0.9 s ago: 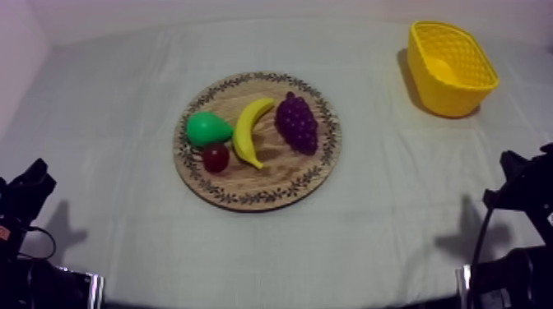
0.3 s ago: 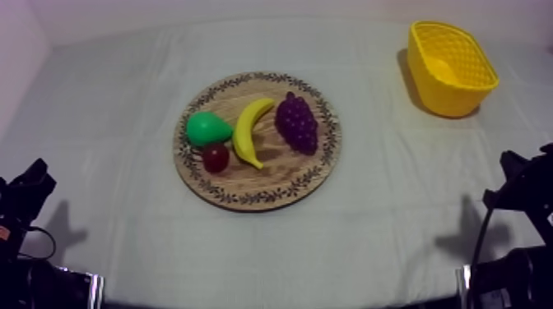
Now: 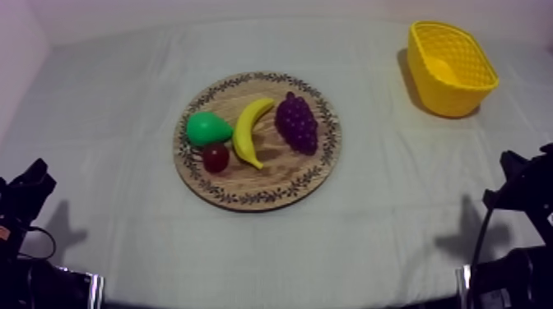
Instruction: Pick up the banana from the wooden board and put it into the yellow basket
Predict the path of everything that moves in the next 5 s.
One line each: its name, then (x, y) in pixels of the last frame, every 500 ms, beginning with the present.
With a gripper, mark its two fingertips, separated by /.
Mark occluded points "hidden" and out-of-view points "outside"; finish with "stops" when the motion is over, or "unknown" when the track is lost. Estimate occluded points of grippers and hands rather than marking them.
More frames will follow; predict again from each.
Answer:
robot's right gripper: (505, 156)/(506, 155) (505, 156)/(506, 155) (506, 156)/(507, 155) (508, 150)/(508, 150) (512, 97)/(512, 97) (465, 40)/(466, 40) (376, 11)/(376, 11) (302, 44)/(302, 43) (280, 55)/(298, 51) (241, 71)/(320, 54) (236, 106)/(294, 88)

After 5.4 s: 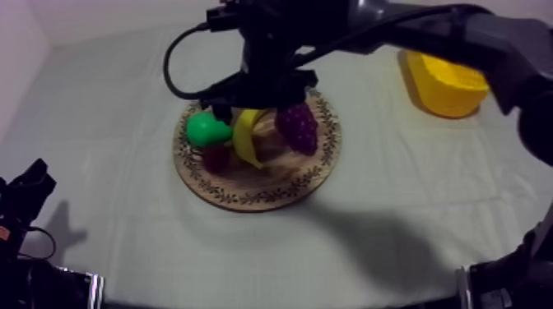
yellow banana: (248, 131) (248, 133) (251, 133) (280, 99) (346, 48) (431, 27) (465, 41) (461, 61) (450, 72) stops
robot's right gripper: (227, 121)/(279, 104) (227, 131)/(271, 116) (237, 130)/(259, 122) (256, 96)/(277, 91) (320, 30)/(342, 28) (423, 2)/(442, 3) (460, 33)/(476, 33) (435, 52)/(470, 48) (481, 40)/(493, 39) (496, 113)/(497, 113) (499, 154)/(499, 154)

